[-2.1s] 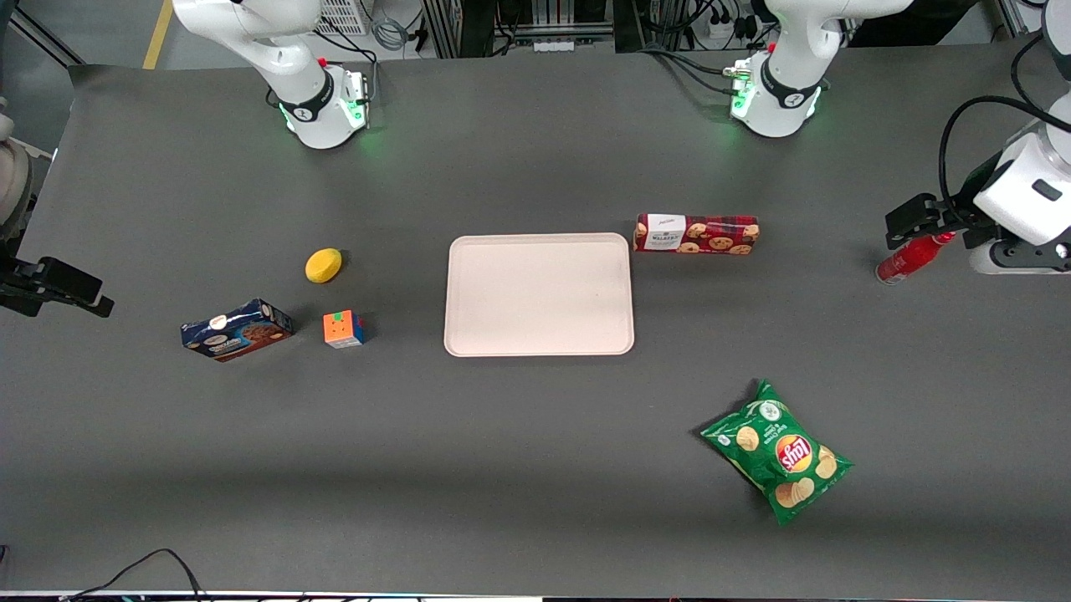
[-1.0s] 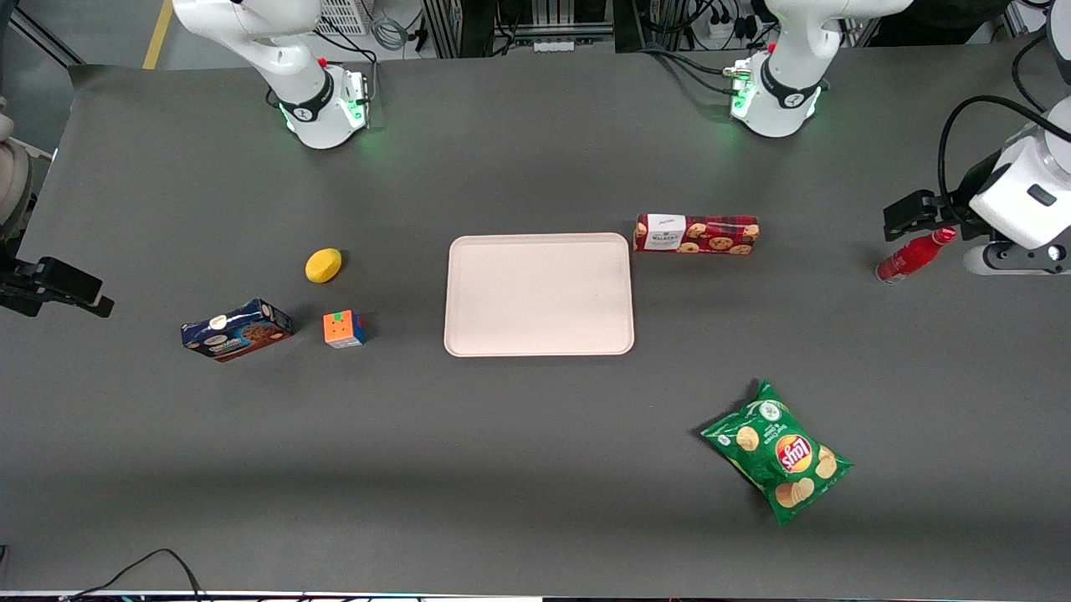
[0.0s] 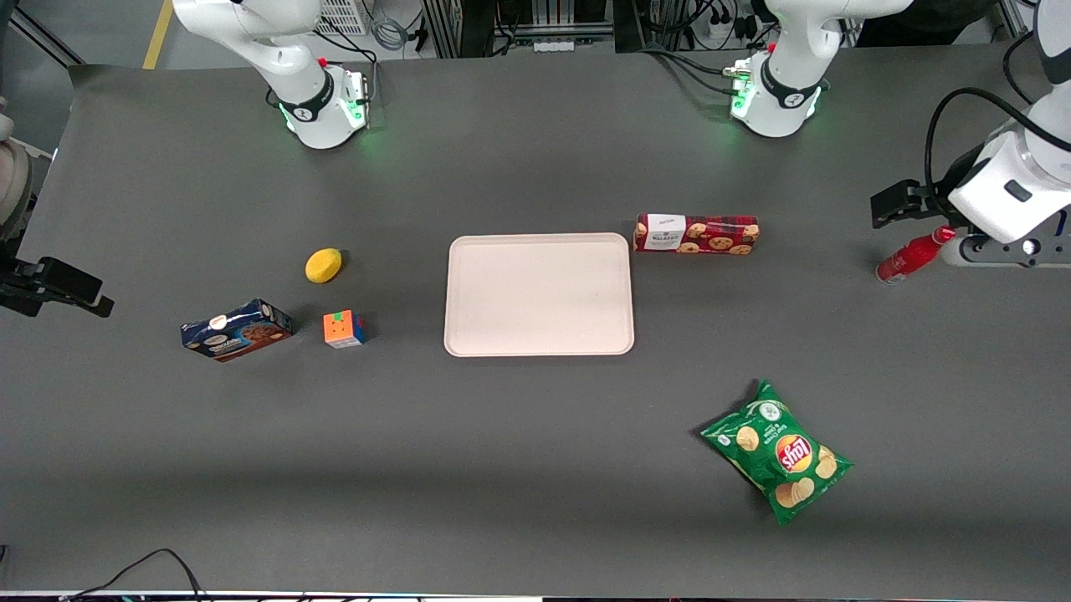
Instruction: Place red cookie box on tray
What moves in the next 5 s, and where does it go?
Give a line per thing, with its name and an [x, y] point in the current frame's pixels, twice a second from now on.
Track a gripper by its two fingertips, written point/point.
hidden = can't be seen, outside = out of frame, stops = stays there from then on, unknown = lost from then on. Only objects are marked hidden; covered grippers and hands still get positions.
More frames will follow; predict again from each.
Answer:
gripper: [877, 221]/[947, 221] [839, 203]/[907, 206] [773, 180]/[831, 183] [740, 147]/[793, 162] [710, 156]/[744, 192] [707, 167]/[729, 204] [686, 169]/[699, 205] [687, 177]/[696, 215] [687, 184]/[695, 221] [687, 189]/[694, 227] [687, 192]/[692, 229]

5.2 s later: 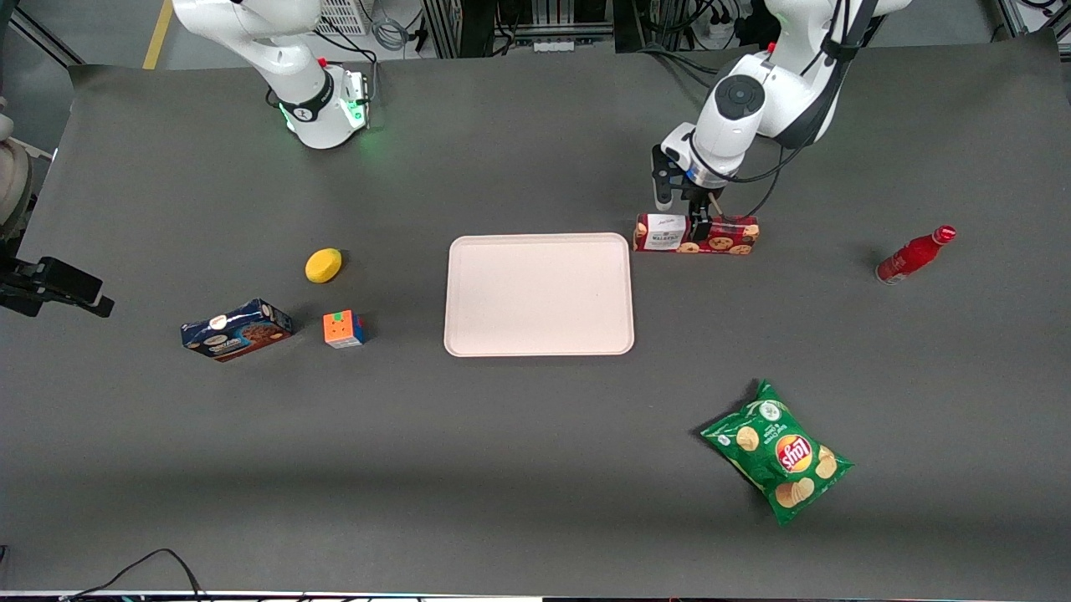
red cookie box: [696, 234] [697, 235] [698, 236] [716, 248] [745, 243] [774, 227] [716, 211] [647, 195] [619, 217] [603, 239] [603, 261]
gripper: [687, 198]/[692, 235] [683, 198]/[687, 235] [695, 228]/[697, 246] [709, 246]/[711, 255] [741, 243]/[743, 254] [766, 223]/[770, 235] [709, 198]/[719, 207] [635, 176]/[648, 178] [582, 196]/[594, 196] [580, 228]/[591, 227] [589, 257]/[599, 257]

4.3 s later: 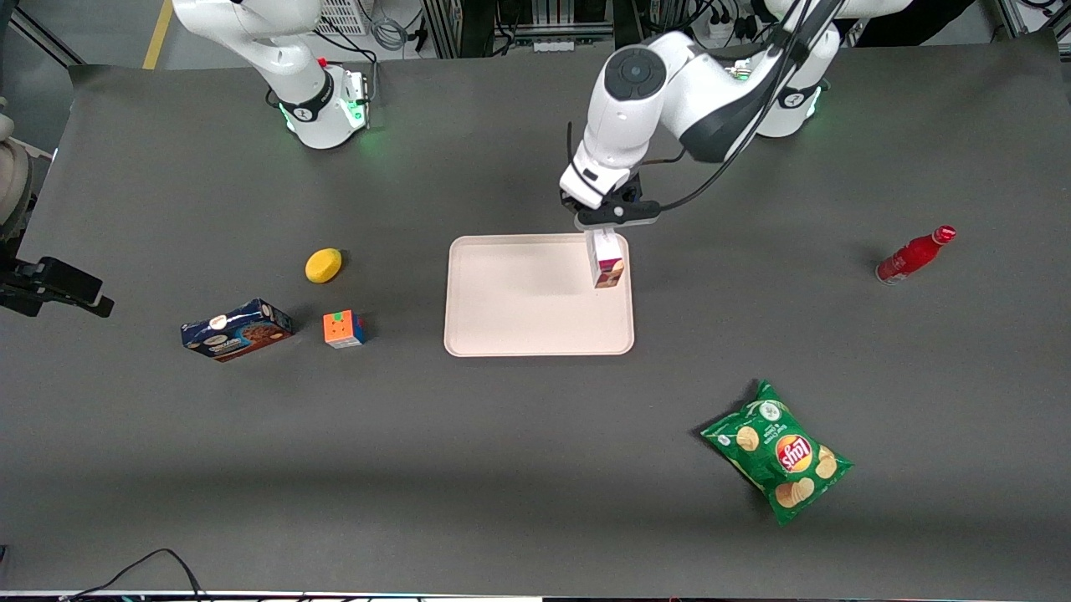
red cookie box: [602, 229] [603, 251] [604, 273] [603, 283] stops
gripper: [589, 217]/[600, 216] [585, 243]/[595, 243] [593, 274]/[603, 273] [594, 278]/[604, 278] [584, 286]/[615, 284] [578, 289]/[621, 286] [587, 288]/[634, 289] [668, 252]/[730, 259] [825, 221]/[898, 224] [877, 223]/[947, 220] [884, 230]/[953, 230]

